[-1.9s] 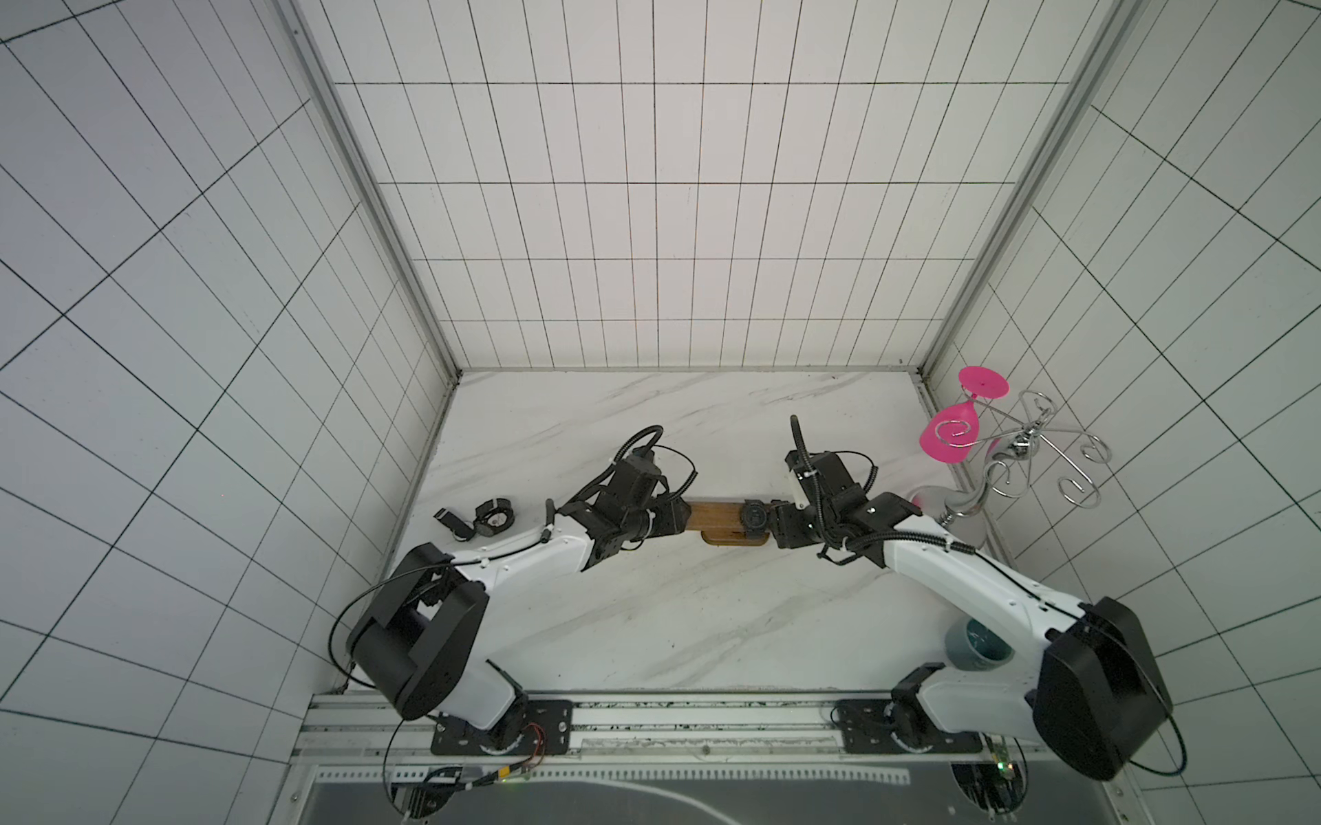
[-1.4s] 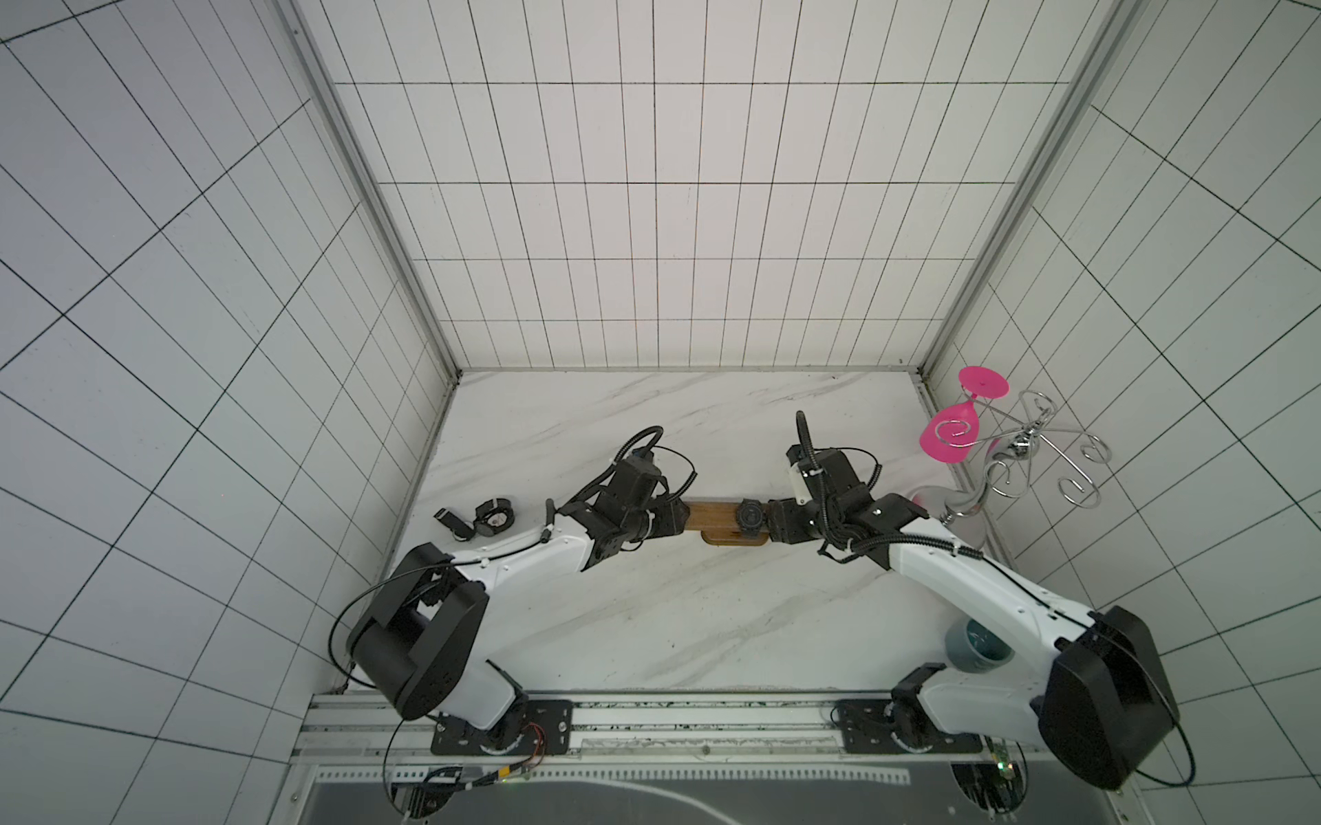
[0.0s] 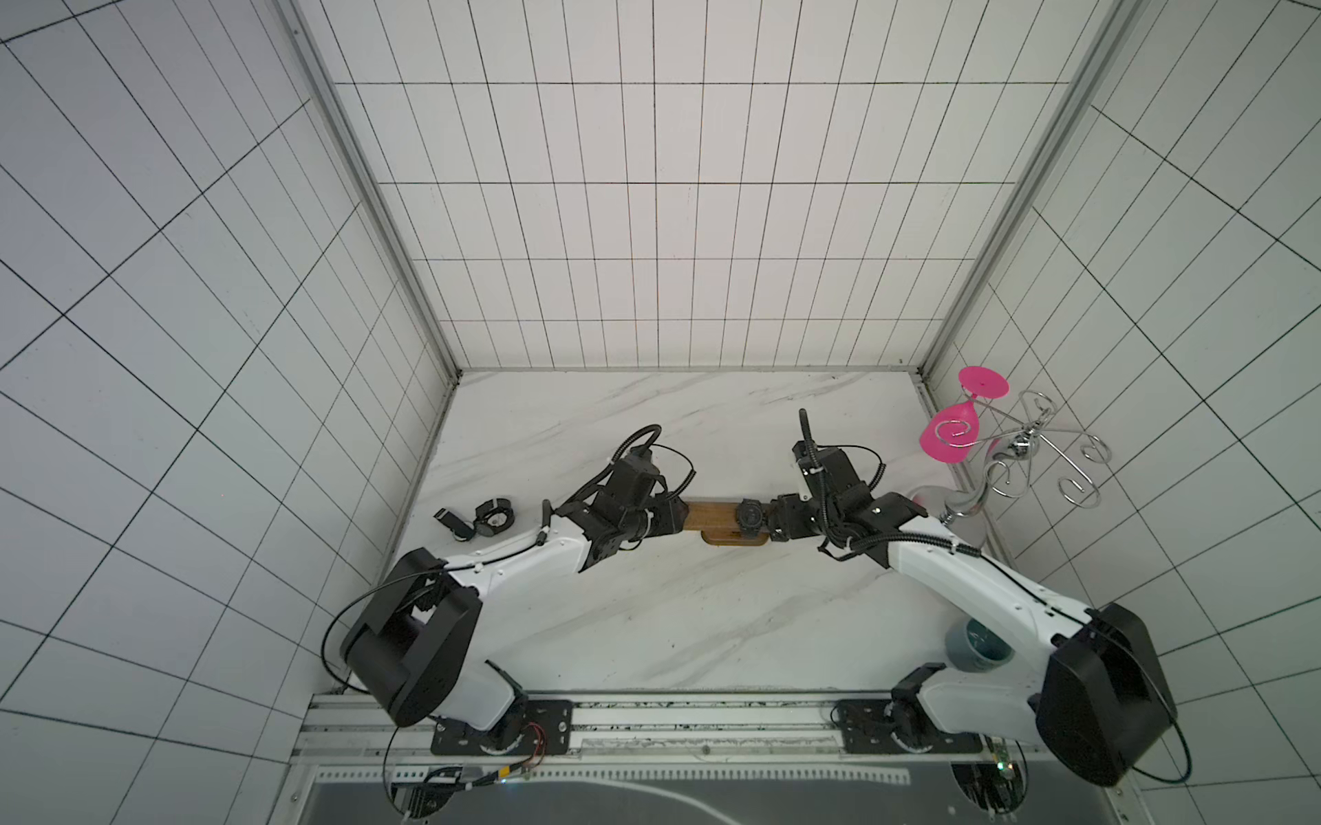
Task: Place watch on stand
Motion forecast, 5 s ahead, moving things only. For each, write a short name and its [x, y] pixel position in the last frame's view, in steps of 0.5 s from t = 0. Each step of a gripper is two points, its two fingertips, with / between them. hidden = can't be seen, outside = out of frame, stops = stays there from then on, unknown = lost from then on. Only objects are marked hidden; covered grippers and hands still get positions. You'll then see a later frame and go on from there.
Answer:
black watch with patterned dial: [495, 518] [495, 518] hidden hidden [495, 518] [495, 518] [497, 513] [537, 497] [591, 483] [673, 498] [701, 501]
left gripper: [683, 501]/[679, 530] [683, 501]/[678, 530] [623, 478]/[619, 509] [565, 483]/[555, 513] [516, 501]/[495, 530] [520, 499]/[499, 528] [517, 496]/[503, 516] [554, 482]/[546, 501] [605, 471]/[603, 489] [682, 491]/[680, 510] [709, 495]/[705, 514]
right gripper: [782, 497]/[784, 536] [785, 494]/[787, 535] [797, 475]/[807, 518] [797, 473]/[808, 518] [793, 481]/[801, 526] [790, 485]/[801, 528] [789, 485]/[799, 528] [780, 488]/[789, 531] [764, 493]/[774, 535] [724, 505]/[743, 541] [708, 508]/[729, 542]

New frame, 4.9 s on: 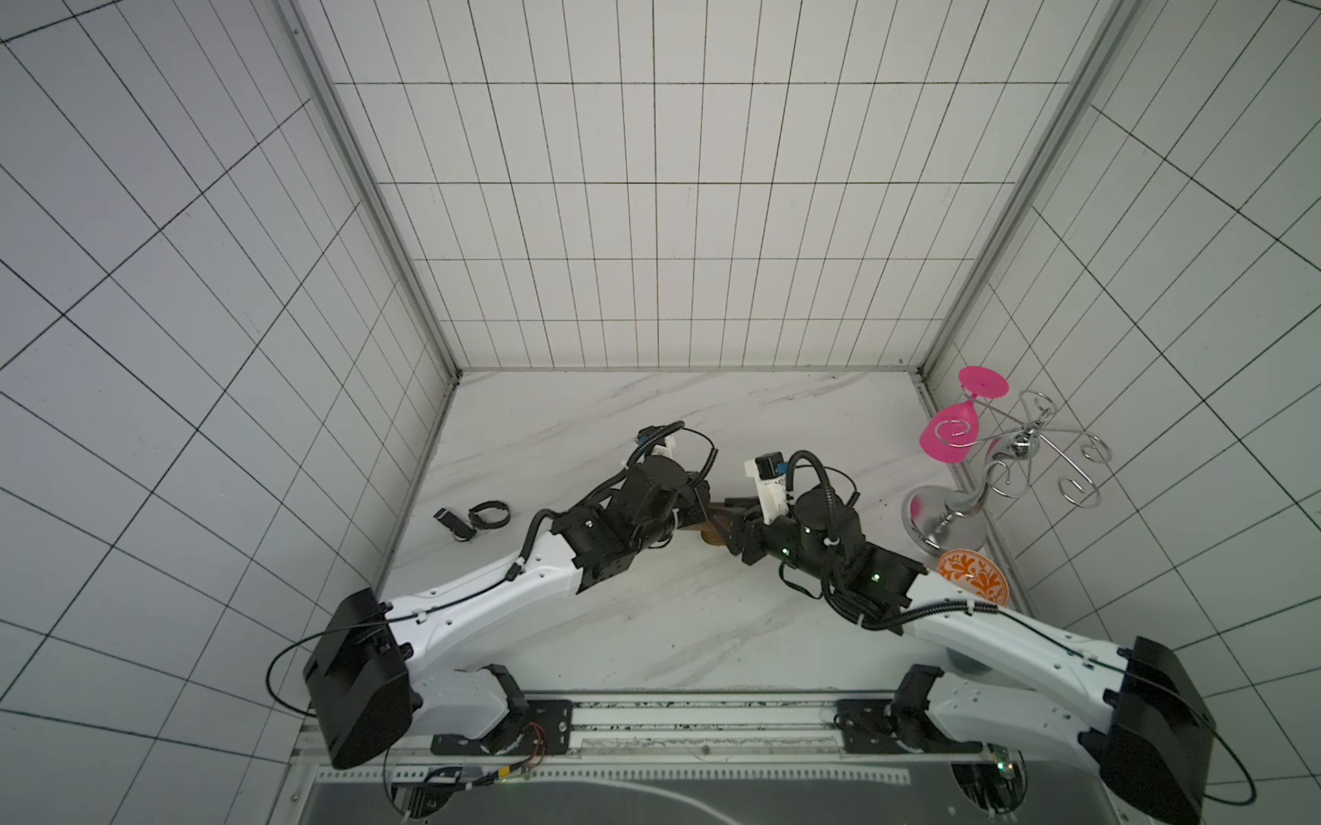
black watch with patterned dial: [700, 501] [711, 503] [719, 503] [731, 509] [743, 516] [731, 510] [706, 499] [712, 497] [731, 499] stops
left gripper: [708, 495]/[704, 514] [717, 495]/[713, 514] [726, 496]/[721, 515] [736, 507]/[730, 526] [743, 520]/[737, 540] [732, 511]/[726, 531] [709, 494]/[702, 515] [717, 497]/[710, 514] [738, 505]/[731, 519] stops
right gripper: [708, 509]/[729, 542] [711, 500]/[729, 539] [717, 498]/[730, 535] [731, 504]/[740, 535] [745, 509]/[751, 536] [740, 509]/[749, 536] [737, 506]/[750, 536] [736, 511]/[742, 536] [730, 518]/[728, 537] stops

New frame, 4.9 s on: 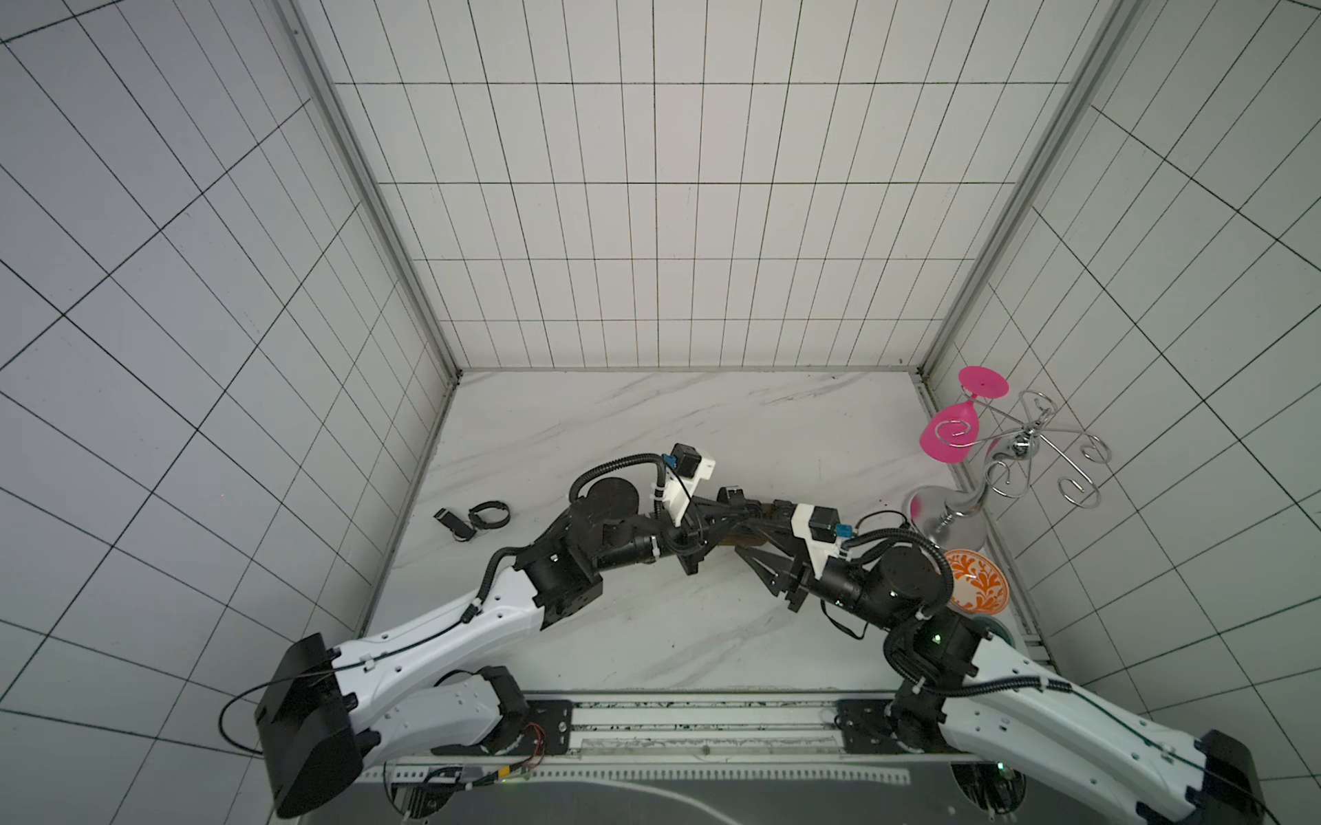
black watch with patterned dial: [731, 505] [729, 511] [732, 515] [736, 518] [742, 517] [762, 506] [764, 500] [768, 495] [758, 500] stops
left gripper: [739, 507]/[733, 522] [741, 518]/[735, 530] [743, 519]/[735, 533] [743, 522]/[737, 536] [733, 521]/[733, 539] [693, 501]/[720, 534] [706, 511]/[733, 541] [729, 520]/[755, 542] [737, 509]/[759, 536] stops
right gripper: [735, 522]/[733, 542] [731, 532]/[729, 549] [732, 534]/[730, 550] [730, 534]/[730, 547] [733, 527]/[732, 539] [750, 504]/[746, 516] [755, 500]/[749, 510] [762, 493]/[755, 505] [751, 498]/[745, 509] stops

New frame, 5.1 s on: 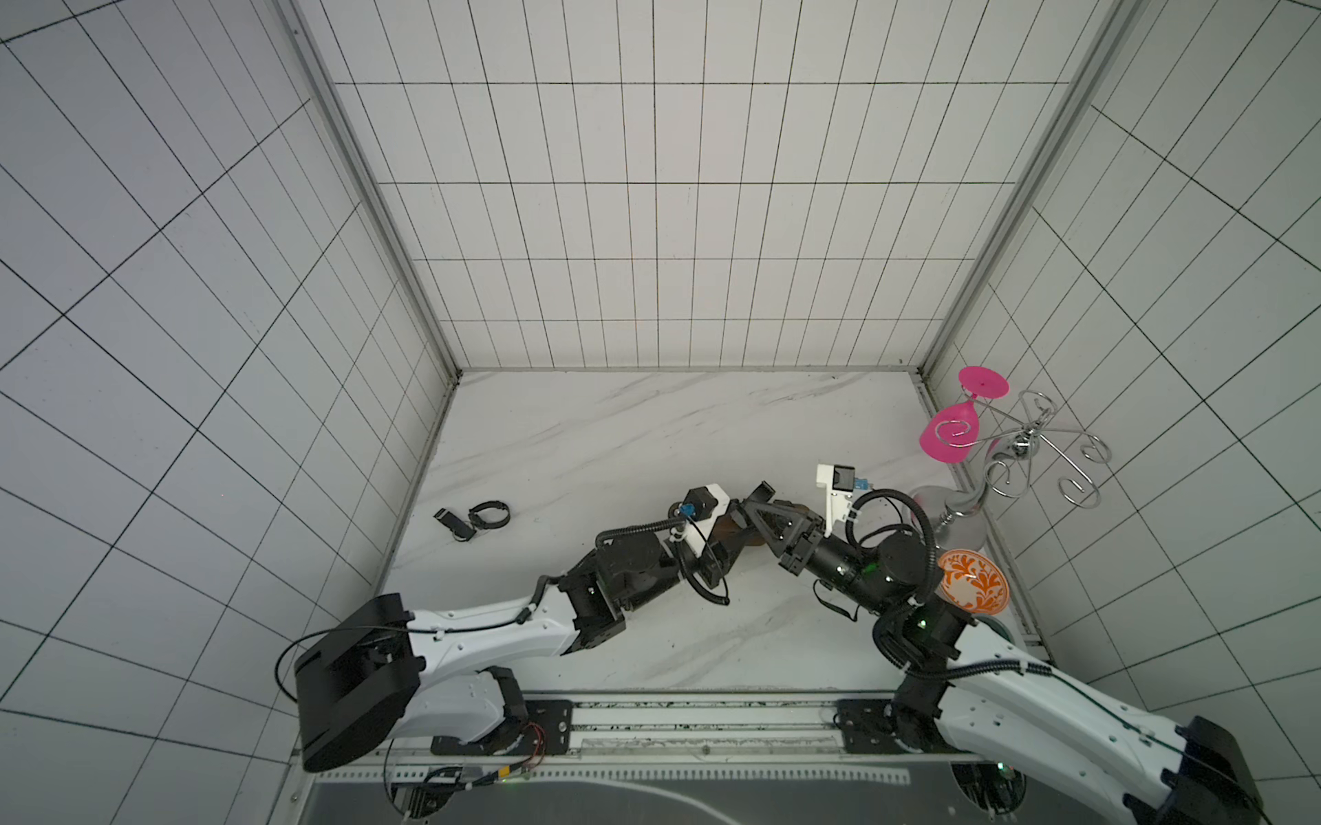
black watch with patterned dial: [755, 501] [755, 501] [755, 501] [667, 511] [675, 516] [685, 514] [695, 511] stops
left gripper: [741, 509]/[753, 528] [743, 511]/[751, 526] [743, 511]/[751, 526] [675, 503]/[669, 524] [683, 507]/[677, 528] [694, 505]/[689, 524] [703, 504]/[697, 522] stops
right gripper: [749, 499]/[743, 509] [749, 499]/[743, 509] [749, 499]/[743, 509] [811, 487]/[813, 518] [807, 485]/[811, 518] [799, 493]/[805, 524] [799, 502]/[802, 531] stops

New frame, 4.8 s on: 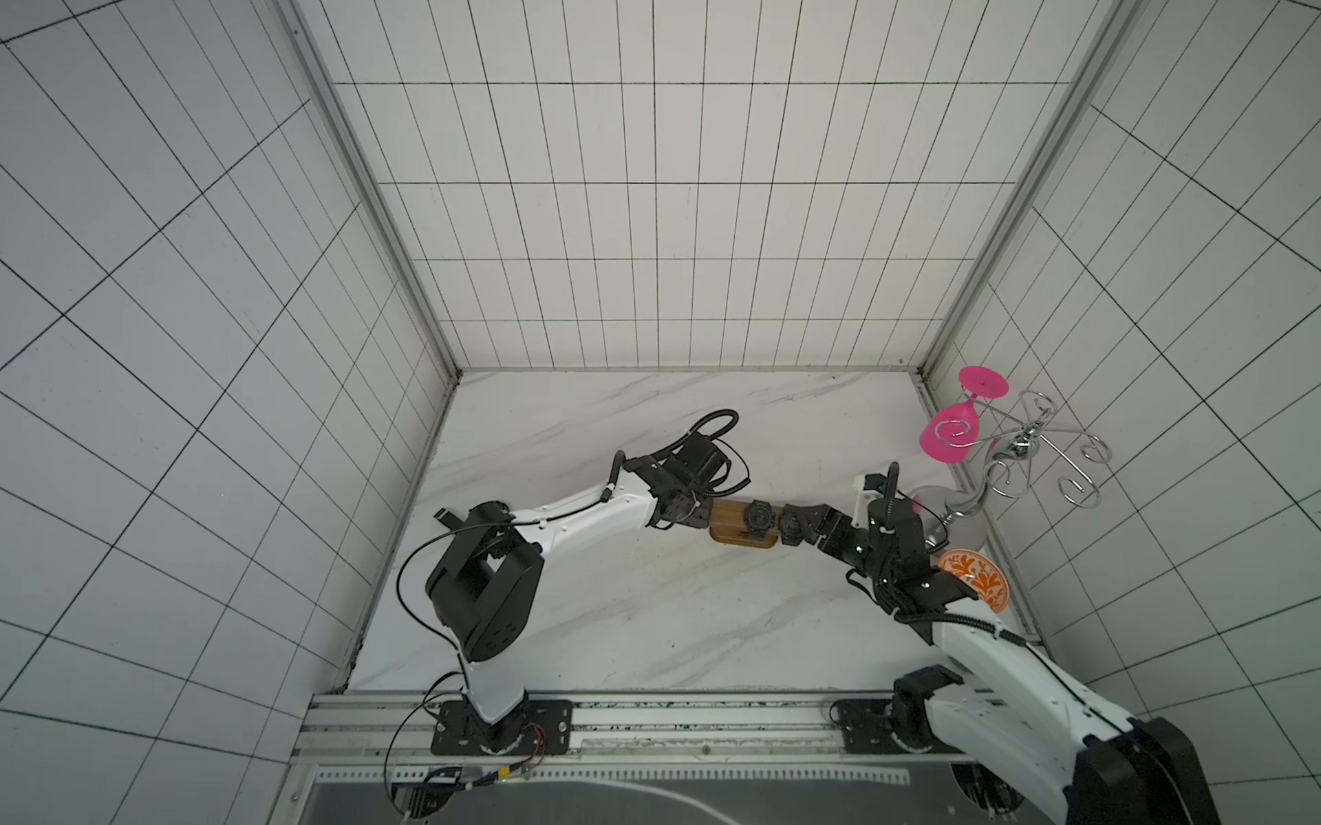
black watch with patterned dial: [698, 511] [698, 511] [698, 512] [698, 513] [698, 514] [705, 514] [713, 514] [716, 514] stops
left gripper: [706, 505]/[700, 524] [706, 505]/[700, 524] [706, 506]/[700, 524] [706, 507]/[700, 525] [706, 507]/[700, 526] [713, 507]/[707, 526] [721, 507]/[715, 526] [722, 506]/[716, 527] [719, 500]/[711, 527] [659, 476]/[655, 505] [579, 477]/[577, 506]

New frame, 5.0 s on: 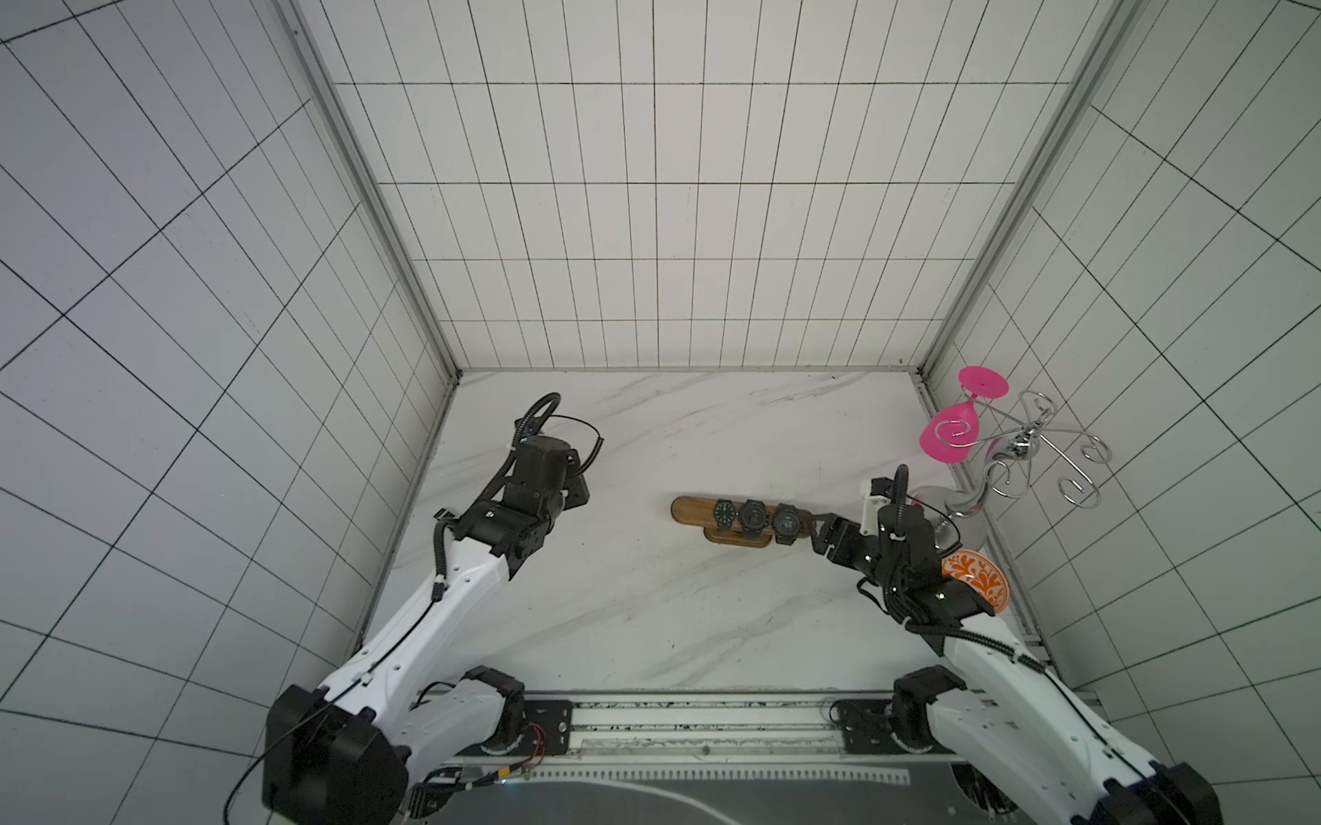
slim black watch: hidden hidden [489, 514] [489, 514] [491, 514] [499, 511] [530, 497] [568, 487] [632, 496] [693, 506] [717, 516]
left gripper: [582, 476]/[580, 505] [542, 490]/[533, 517] [501, 503]/[486, 530] [497, 503]/[479, 530] [497, 505]/[485, 524] [499, 505]/[489, 518] [529, 490]/[520, 504] [567, 481]/[559, 495] [634, 491]/[627, 507] [699, 502]/[693, 518] [717, 513]/[711, 530]
right gripper: [817, 516]/[813, 549] [815, 515]/[811, 548] [812, 514]/[809, 547] [809, 514]/[807, 547] [809, 514]/[807, 547] [809, 514]/[807, 547] [808, 512]/[806, 547] [801, 512]/[801, 547] [773, 517]/[779, 551] [747, 522]/[759, 555] [737, 520]/[752, 555]

